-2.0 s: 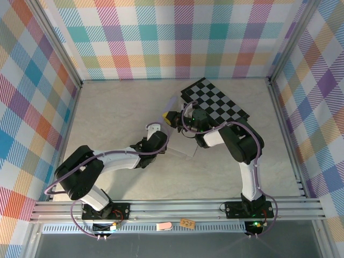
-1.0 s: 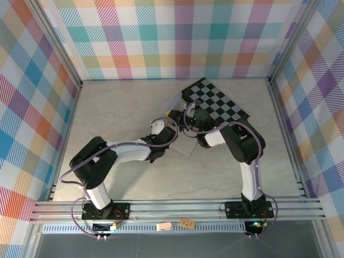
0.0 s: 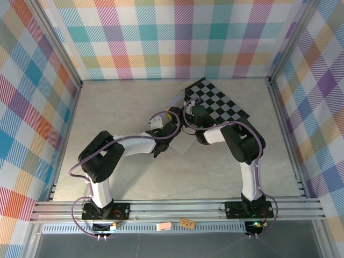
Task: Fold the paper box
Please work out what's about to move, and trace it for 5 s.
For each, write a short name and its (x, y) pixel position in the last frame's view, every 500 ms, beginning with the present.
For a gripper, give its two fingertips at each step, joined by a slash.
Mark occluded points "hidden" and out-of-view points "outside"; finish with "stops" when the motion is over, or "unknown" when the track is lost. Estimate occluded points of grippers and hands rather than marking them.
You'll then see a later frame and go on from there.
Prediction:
lavender and white paper box: (181, 124) (180, 123) (177, 121) (163, 117) (168, 123) (178, 132) (181, 140) (181, 142) (182, 142) (182, 140) (183, 136)
robot's left gripper: (153, 132)/(155, 131) (152, 130)/(152, 130) (150, 128)/(150, 128) (134, 122)/(134, 122) (134, 117)/(135, 117) (158, 134)/(158, 134) (158, 136)/(158, 136) (157, 140)/(157, 140) (158, 142)/(158, 142) (159, 141)/(159, 141) (159, 139)/(161, 139)
robot's right gripper: (165, 112)/(165, 112) (164, 110)/(164, 110) (164, 108)/(166, 118) (173, 97)/(179, 109) (187, 102)/(195, 114) (207, 100)/(220, 107) (206, 119)/(219, 123) (207, 133)/(216, 135) (204, 134)/(211, 136) (206, 134)/(206, 134) (206, 136)/(206, 136)

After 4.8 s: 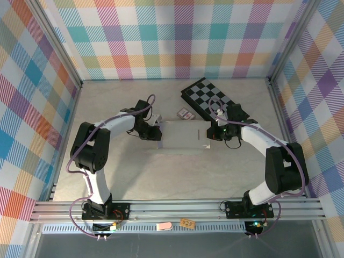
robot's left gripper: (159, 140)/(161, 140) (160, 137)/(162, 137) (161, 136)/(161, 136) (160, 139)/(162, 139) (160, 134)/(162, 134) (161, 136)/(161, 136) (160, 144)/(160, 144) (158, 146)/(160, 145) (159, 146)/(161, 145) (159, 146)/(160, 146) (153, 139)/(153, 139)
robot's right gripper: (206, 136)/(206, 136) (206, 136)/(206, 136) (207, 135)/(207, 135) (207, 136)/(207, 136) (206, 134)/(206, 134) (206, 135)/(206, 135) (205, 135)/(205, 135) (203, 136)/(203, 136) (203, 136)/(203, 136) (203, 136)/(203, 136) (199, 132)/(199, 132)

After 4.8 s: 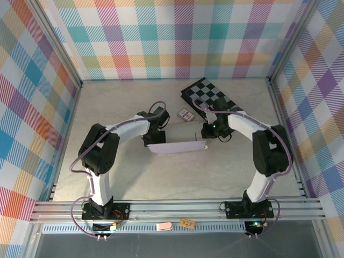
lavender and white paper box: (180, 138) (176, 132) (171, 125) (169, 122) (170, 123) (171, 126) (171, 130) (173, 135) stops
robot's left gripper: (157, 145)/(158, 145) (148, 127)/(148, 127) (148, 118)/(148, 118) (150, 116)/(150, 116) (152, 120)/(152, 120) (153, 122)/(154, 122) (154, 125)/(154, 125) (151, 125)/(151, 125) stops
robot's right gripper: (202, 137)/(202, 137) (197, 126)/(197, 126) (198, 120)/(198, 119) (198, 118)/(199, 118) (202, 118)/(202, 118) (201, 120)/(201, 120) (198, 122)/(198, 122) (196, 116)/(205, 116) (193, 98)/(202, 102) (196, 109)/(204, 114) (192, 110)/(200, 115)

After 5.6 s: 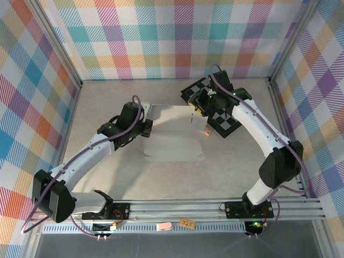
robot's left gripper: (149, 123)/(149, 123) (147, 122)/(147, 122) (148, 122)/(148, 122) (149, 122)/(149, 122) (149, 122)/(149, 122) (150, 119)/(150, 119) (153, 117)/(153, 117) (153, 117)/(153, 117) (152, 117)/(152, 117) (150, 118)/(150, 118) (150, 119)/(150, 119)
robot's right gripper: (190, 104)/(195, 109) (189, 102)/(189, 102) (191, 95)/(195, 105) (201, 97)/(205, 108) (192, 105)/(194, 108) (199, 103)/(204, 112) (200, 128)/(207, 134) (197, 126)/(202, 130) (195, 122)/(198, 125) (188, 124)/(191, 127) (184, 123)/(189, 128)

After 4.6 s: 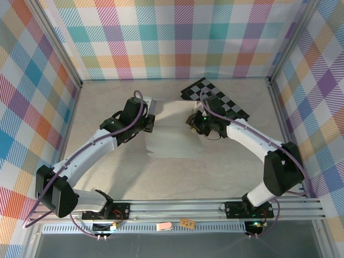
lavender and white paper box: (174, 128) (173, 128) (173, 108) (175, 102) (176, 98) (172, 98) (170, 98) (170, 99) (170, 99) stops
robot's left gripper: (150, 119)/(150, 119) (150, 119)/(150, 119) (147, 105)/(147, 105) (152, 101)/(152, 101) (154, 103)/(154, 103) stops
robot's right gripper: (187, 124)/(191, 127) (184, 122)/(189, 127) (214, 75)/(218, 83) (211, 86)/(211, 90) (203, 84)/(203, 88) (197, 83)/(198, 88) (191, 84)/(193, 89) (189, 86)/(192, 89) (188, 86)/(191, 89) (187, 86)/(191, 89) (185, 92)/(191, 93)

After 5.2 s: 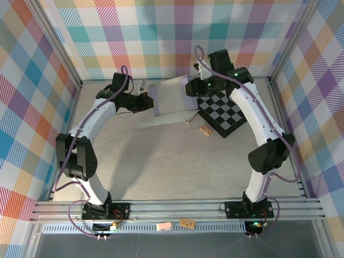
lavender and white paper box: (172, 101) (177, 104) (181, 108) (177, 121) (172, 134) (168, 147) stops
robot's left gripper: (155, 106)/(155, 106) (157, 107)/(157, 107) (158, 108)/(158, 108) (151, 142)/(151, 142) (146, 147)/(146, 147) stops
robot's right gripper: (186, 92)/(193, 92) (190, 96)/(199, 94) (193, 105)/(201, 103) (189, 134)/(199, 135) (201, 135)/(208, 140) (199, 152)/(204, 155) (190, 148)/(194, 152) (184, 147)/(189, 150) (182, 148)/(187, 150) (183, 149)/(189, 151) (184, 150)/(188, 151)

